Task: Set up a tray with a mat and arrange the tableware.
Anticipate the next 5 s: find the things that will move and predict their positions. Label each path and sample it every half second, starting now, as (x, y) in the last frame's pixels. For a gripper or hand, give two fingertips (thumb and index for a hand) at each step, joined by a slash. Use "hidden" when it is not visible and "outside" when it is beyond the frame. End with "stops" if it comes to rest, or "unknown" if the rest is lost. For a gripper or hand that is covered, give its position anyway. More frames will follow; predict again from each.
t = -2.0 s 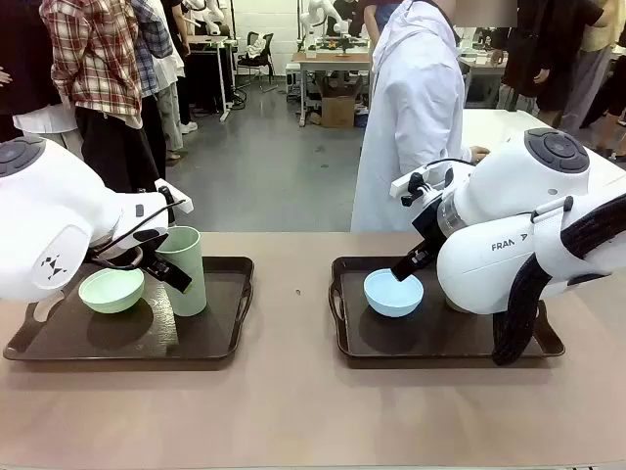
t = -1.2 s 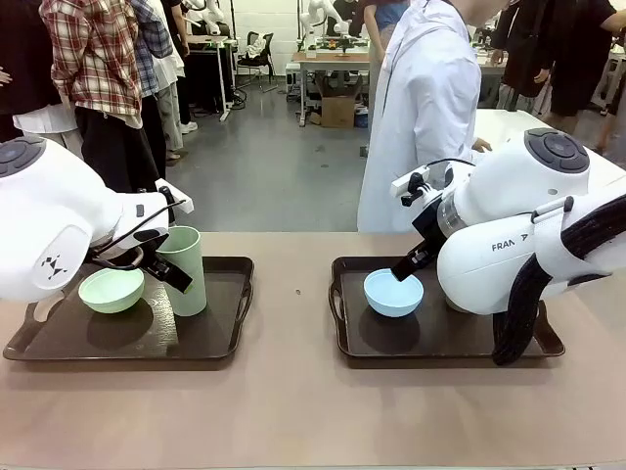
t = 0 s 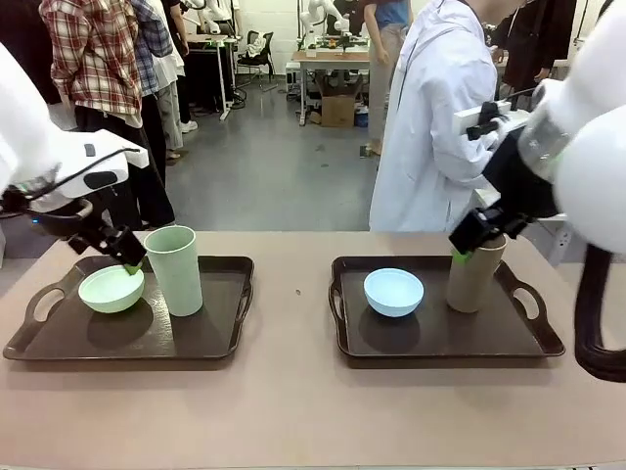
teal cloth mat: hidden hidden (497, 142) (497, 146) (498, 152) (484, 166) (432, 182) (400, 191) (415, 209) (425, 218) (428, 220)
hand on the left: outside (538, 154)/(540, 161) (535, 142)/(537, 150) (522, 154)/(517, 160) (510, 162)/(506, 169) (477, 164)/(476, 176) (413, 177)/(409, 191) (373, 182)/(369, 196) (378, 195)/(373, 208) (387, 202)/(382, 214) (388, 204)/(383, 216)
hand on the right: outside outside (497, 128)/(507, 127) (487, 134)/(496, 133) (492, 138)/(501, 138) (482, 148)/(491, 150) (441, 160)/(450, 164) (423, 168)/(433, 175) (449, 191)/(460, 200) (462, 202)/(473, 210) (466, 205)/(477, 214)
robot's left gripper: (131, 272)/(84, 252) (106, 284)/(53, 268) (117, 279)/(76, 280) (62, 225)/(61, 262) (7, 236)/(10, 281) (12, 241)/(13, 285) stops
robot's right gripper: (510, 239)/(461, 260) (548, 276)/(495, 296) (537, 280)/(496, 272) (609, 274)/(601, 232) outside stops

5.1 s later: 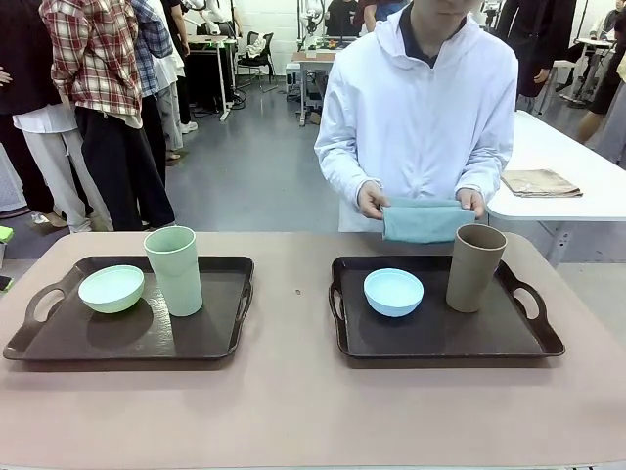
teal cloth mat: (428, 220) (424, 220) (418, 220) (415, 217) (414, 214) (413, 211) (408, 210) (405, 210) (403, 211) (401, 211) (397, 212)
hand on the left: (388, 204)/(383, 216) (384, 204)/(379, 217) (377, 204)/(373, 217) (373, 202)/(370, 216) (373, 199)/(370, 213) (375, 194)/(372, 207) (377, 178)/(376, 191) (384, 177)/(383, 188) (393, 178)/(390, 189) (401, 180)/(398, 189) (402, 179)/(398, 188)
hand on the right: (467, 206)/(477, 214) (463, 205)/(474, 213) (454, 202)/(465, 211) (450, 198)/(462, 207) (450, 195)/(461, 204) (447, 194)/(458, 204) (439, 200)/(444, 216) (433, 193)/(438, 209) (428, 184)/(434, 197) (423, 174)/(429, 185) (417, 172)/(426, 182)
robot's left gripper: (10, 241)/(10, 285) (10, 241)/(10, 285) (9, 241)/(10, 285) (18, 225)/(16, 267) (120, 123)/(95, 159) (292, 153)/(239, 168) (340, 202)/(288, 200) (344, 194)/(291, 193) (353, 199)/(300, 199) (392, 215)/(338, 216) (408, 245)/(356, 245)
robot's right gripper: outside outside outside outside (602, 227)/(603, 209) (596, 238)/(616, 243) (583, 252)/(612, 257) (584, 252)/(613, 257) (569, 242)/(593, 253) (536, 216)/(539, 237) (511, 245)/(526, 267)

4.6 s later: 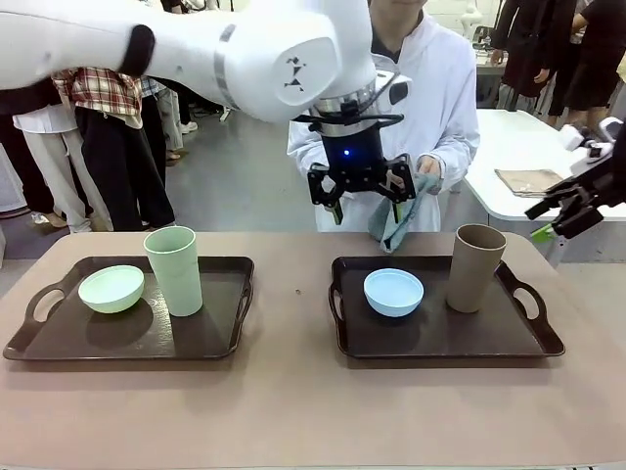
teal cloth mat: (400, 211) (396, 212) (393, 213) (399, 209) (410, 201) (418, 197) (419, 197) (406, 185) (414, 187) (419, 189) (413, 194)
hand on the left: (403, 180)/(399, 189) (402, 179)/(398, 188) (401, 177)/(397, 187) (374, 175)/(371, 186) (339, 177)/(337, 188) (339, 173)/(337, 182) (373, 144)/(371, 156) (402, 116)/(397, 126) (399, 125)/(393, 134) (391, 136)/(387, 145) (392, 137)/(388, 147)
hand on the right: (422, 172)/(428, 183) (416, 172)/(426, 182) (411, 172)/(424, 181) (429, 171)/(441, 180) (465, 167)/(476, 177) (482, 165)/(487, 180) (464, 172)/(466, 185) (415, 148)/(423, 161) (423, 124)/(422, 133) (442, 124)/(439, 133) (423, 129)/(420, 138)
robot's left gripper: (397, 222)/(343, 223) (410, 245)/(358, 245) (409, 241)/(358, 241) (406, 242)/(356, 241) (390, 246)/(342, 247) (383, 269)/(337, 271) (388, 282)/(343, 283) (397, 285)/(352, 287) (384, 298)/(365, 299) (376, 287)/(371, 288) (374, 290)/(370, 290)
robot's right gripper: (525, 220)/(530, 242) (514, 245)/(530, 267) (520, 244)/(538, 265) (510, 238)/(528, 262) (502, 253)/(520, 277) (492, 258)/(511, 283) (475, 256)/(491, 281) (461, 259)/(479, 285) (455, 265)/(469, 284) (457, 270)/(464, 280) (459, 273)/(461, 277)

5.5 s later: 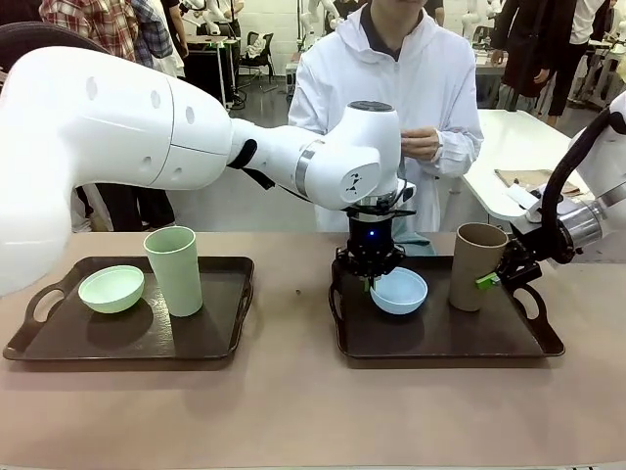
light blue bowl: (398, 290) (398, 244) (402, 208) stops
tall brown cup: (475, 266) (522, 222) (541, 189) stops
teal cloth mat: (406, 199) (402, 200) (414, 171) (416, 167) (422, 201) (433, 247) (443, 294) (446, 324) (444, 322) stops
hand on the left: (394, 138)/(390, 148) (387, 143)/(384, 153) (330, 117)/(325, 124) (321, 106)/(314, 117) (328, 154)/(323, 168) (336, 229)/(334, 243) (342, 292)/(341, 308) (340, 282)/(333, 300) (332, 249)/(325, 260) (324, 232)/(321, 239) (325, 230)/(319, 236)
hand on the right: (403, 133)/(401, 142) (408, 139)/(405, 147) (489, 92)/(481, 102) (521, 82)/(513, 93) (542, 142)/(536, 153) (572, 224)/(572, 234) (587, 292)/(594, 302) (536, 280)/(551, 292) (498, 247)/(507, 257) (473, 230)/(480, 237) (441, 228)/(448, 234)
robot's left gripper: (371, 288)/(370, 288) (368, 243)/(366, 243) (370, 197)/(368, 197) (366, 206)/(364, 206) stops
robot's right gripper: (461, 262)/(476, 285) (503, 221)/(522, 245) (522, 178)/(543, 208) (514, 185)/(535, 214) stops

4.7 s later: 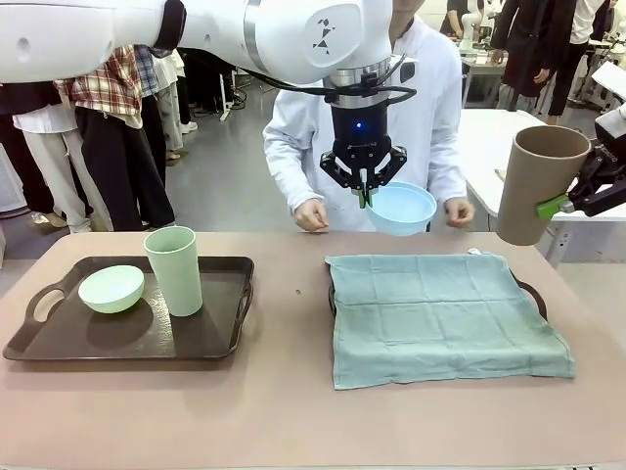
light blue bowl: (401, 209) (401, 209) (396, 229) (390, 250) (389, 267) (392, 275) (393, 280) stops
tall brown cup: (539, 185) (539, 185) (522, 211) (504, 237) (494, 253) (487, 265) (486, 270) (487, 274) (493, 271) stops
beige cloth mat: (538, 183) (538, 183) (538, 183) (538, 183) (538, 183) (538, 183) (538, 183) (538, 183) (538, 183) (544, 182) (510, 172)
hand on the left: (326, 221)/(322, 228) (324, 235)/(318, 242) (325, 234)/(318, 241) (326, 233)/(319, 240) (328, 230)/(322, 238) (358, 231)/(352, 240) (431, 209)/(425, 218) (494, 184)/(491, 193) (550, 180)/(545, 195) (553, 183)/(547, 194) (514, 171)/(509, 181)
hand on the right: (451, 219)/(458, 225) (434, 234)/(441, 240) (434, 234)/(441, 240) (433, 234)/(440, 240) (413, 230)/(423, 234) (418, 211)/(426, 213) (450, 180)/(458, 177) (473, 162)/(483, 159) (497, 165)/(508, 162) (518, 165)/(530, 164) (494, 154)/(506, 153)
robot's left gripper: (367, 205)/(365, 205) (367, 205)/(365, 205) (367, 229)/(365, 229) (361, 249)/(359, 249) (361, 268)/(359, 268) (364, 274)/(362, 274) (366, 280)/(364, 281) (381, 277)/(351, 280) (381, 265)/(350, 267) (367, 250)/(326, 250) (352, 219)/(304, 215)
robot's right gripper: (515, 182)/(536, 212) (515, 182)/(536, 212) (499, 201)/(520, 230) (483, 237)/(502, 261) (477, 248)/(494, 272) (471, 262)/(488, 285) (471, 267)/(487, 290) (473, 263)/(491, 290) (501, 256)/(516, 284) (543, 243)/(552, 267) (581, 208)/(575, 231)

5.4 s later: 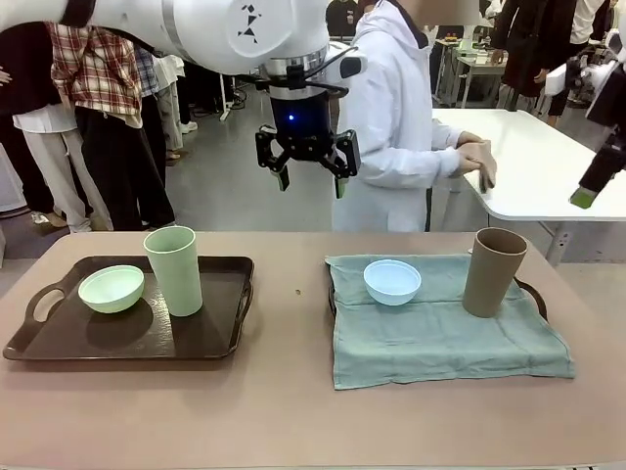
beige cloth mat: (483, 164) (447, 176) (396, 184) (327, 185) (272, 186) (247, 190) (219, 194) (189, 196) (172, 205) (163, 209) (156, 209)
hand on the left: (483, 162)/(479, 170) (434, 165)/(429, 176) (371, 166)/(366, 179) (299, 163)/(293, 176) (250, 160)/(241, 170) (227, 161)/(219, 171) (197, 165)/(188, 174) (162, 169)/(150, 177) (144, 176)/(130, 183) (132, 179)/(119, 188) (123, 181)/(111, 191)
hand on the right: (475, 145)/(486, 145) (453, 155)/(463, 157) (415, 163)/(424, 167) (353, 169)/(362, 177) (302, 176)/(307, 187) (279, 182)/(280, 192) (253, 184)/(255, 194) (226, 183)/(229, 193) (211, 196)/(215, 205) (203, 198)/(207, 207) (197, 191)/(202, 201)
robot's left gripper: (338, 196)/(288, 189) (337, 193)/(286, 186) (338, 193)/(287, 186) (338, 193)/(287, 186) (337, 193)/(286, 186) (262, 173)/(214, 176) (184, 168)/(144, 188) (85, 158)/(59, 198) (49, 157)/(41, 208) (52, 152)/(49, 206) (52, 152)/(49, 206)
robot's right gripper: (602, 179)/(577, 205) (591, 150)/(555, 172) (598, 150)/(561, 172) (597, 150)/(561, 173) (598, 150)/(562, 173) outside/(600, 187) outside outside outside stops

